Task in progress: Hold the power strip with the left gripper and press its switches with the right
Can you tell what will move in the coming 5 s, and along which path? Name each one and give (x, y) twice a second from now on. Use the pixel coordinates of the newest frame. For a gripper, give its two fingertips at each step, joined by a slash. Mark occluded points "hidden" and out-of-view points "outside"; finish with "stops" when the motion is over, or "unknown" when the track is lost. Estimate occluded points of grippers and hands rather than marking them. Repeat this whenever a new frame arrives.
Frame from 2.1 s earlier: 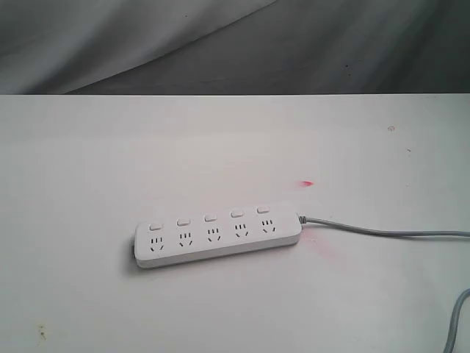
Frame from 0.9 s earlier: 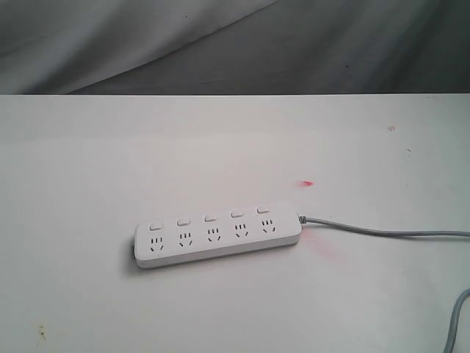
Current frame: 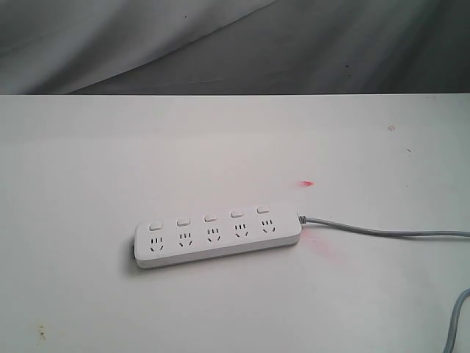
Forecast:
robot's left gripper: outside outside outside (73, 184)/(73, 184) (123, 197)/(126, 211) (124, 183)/(127, 235) (143, 206)/(144, 261) (142, 207)/(147, 259) (145, 222)/(151, 272) (147, 230)/(151, 280) (147, 231)/(149, 275)

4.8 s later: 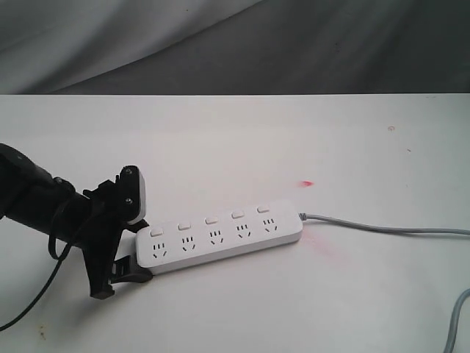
robot's right gripper: outside outside outside outside outside (449, 152)/(449, 152) (322, 110)/(322, 110) (257, 154)/(257, 154) (207, 172)/(207, 172) (168, 198)/(170, 187) (151, 213)/(154, 192)

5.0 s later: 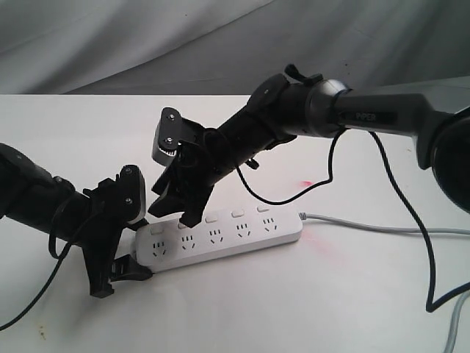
robot's right gripper: (151, 213)/(154, 192) (147, 220)/(148, 198) (149, 230)/(149, 208) (151, 232)/(149, 209) (150, 227)/(150, 204) (173, 213)/(171, 191) (178, 222)/(175, 200) (182, 223)/(179, 200) (177, 227)/(175, 205) (176, 230)/(174, 208) (178, 231)/(177, 210)

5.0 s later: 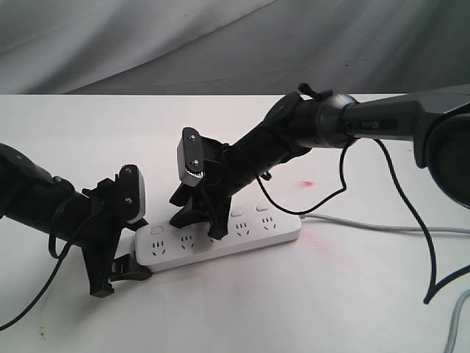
robot's right gripper: (178, 231)/(177, 210) (178, 230)/(178, 209) (188, 204)/(187, 182) (201, 206)/(199, 184) (203, 216)/(201, 195) (205, 224)/(203, 204) (202, 222)/(200, 202) (215, 191)/(214, 170) (234, 206)/(233, 186) (232, 207)/(232, 187) (233, 215)/(233, 194)

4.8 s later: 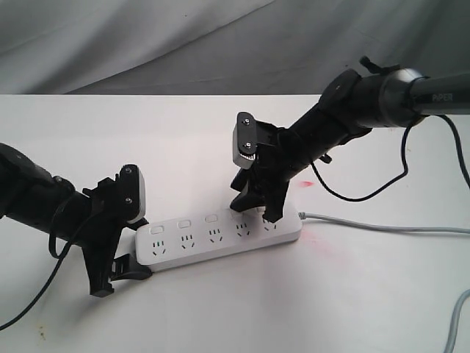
robot's right gripper: (232, 210)/(233, 189) (231, 217)/(231, 197) (230, 218)/(231, 198) (229, 216)/(231, 197) (228, 209)/(230, 190) (228, 204)/(231, 184) (232, 214)/(234, 194) (229, 212)/(232, 193) (252, 187)/(254, 166) (253, 201)/(255, 181) (254, 208)/(256, 189)

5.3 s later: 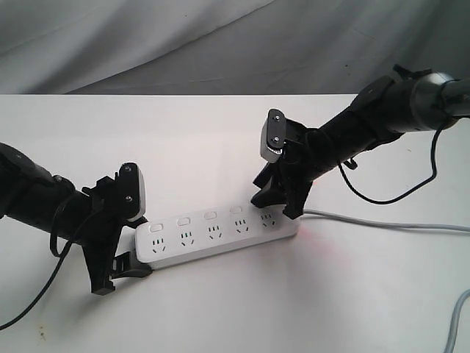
robot's right gripper: (258, 209)/(260, 190) (261, 203)/(264, 185) (270, 159)/(272, 139) (310, 180)/(310, 179) (380, 258)/(380, 258) outside outside outside outside stops

